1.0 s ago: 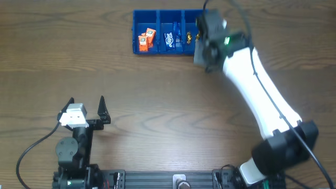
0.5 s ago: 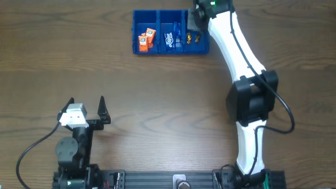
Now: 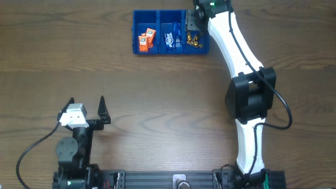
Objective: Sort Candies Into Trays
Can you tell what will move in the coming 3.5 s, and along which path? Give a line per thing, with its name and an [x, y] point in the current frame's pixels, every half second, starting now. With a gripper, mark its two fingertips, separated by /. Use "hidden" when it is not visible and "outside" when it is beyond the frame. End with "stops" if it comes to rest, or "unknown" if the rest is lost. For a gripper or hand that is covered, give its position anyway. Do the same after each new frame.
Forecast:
robot's right gripper: [191, 23]/[208, 24] [216, 25]/[244, 28] [248, 80]/[278, 86] [237, 93]/[266, 93] [227, 97]/[255, 94] stops

